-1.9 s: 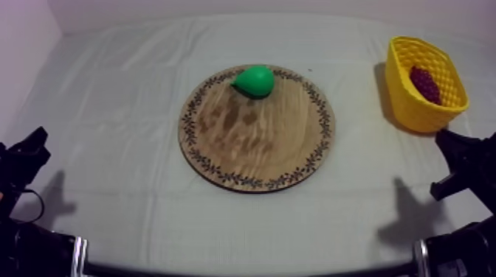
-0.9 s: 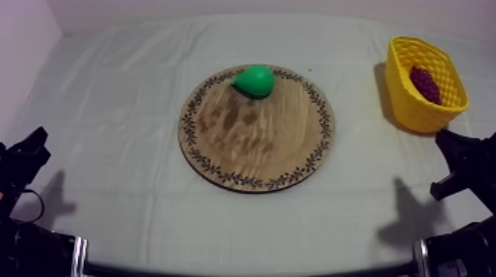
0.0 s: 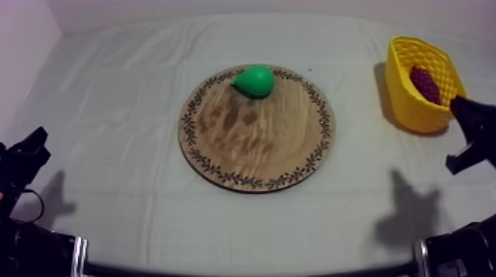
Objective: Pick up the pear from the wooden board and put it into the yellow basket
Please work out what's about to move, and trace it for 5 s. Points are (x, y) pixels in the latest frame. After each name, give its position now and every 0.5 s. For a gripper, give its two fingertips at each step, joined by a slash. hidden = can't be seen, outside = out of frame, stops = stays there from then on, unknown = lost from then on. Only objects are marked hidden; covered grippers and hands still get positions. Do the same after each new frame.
robot's right gripper: (455, 105)/(456, 105) (458, 29)/(459, 28) outside outside (289, 13)/(289, 12) (267, 36)/(269, 33) (258, 59)/(272, 29) (262, 68)/(275, 30) (258, 83)/(270, 46) (255, 93)/(268, 59) (256, 93)/(265, 70)

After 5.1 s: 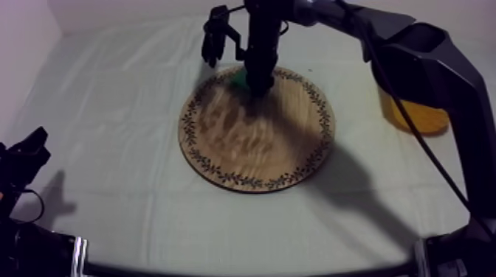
green pear: (253, 80) (300, 54) (348, 27) (396, 0) (443, 35) (436, 69) (426, 93) (417, 100) stops
robot's right gripper: (256, 91)/(264, 68) (267, 48)/(278, 24) (312, 2)/outside outside (426, 36)/(455, 38) (421, 80)/(449, 82) (411, 77)/(450, 78) (426, 69)/(465, 67) (437, 97)/(476, 90) (443, 127)/(470, 118) (457, 134)/(461, 133)

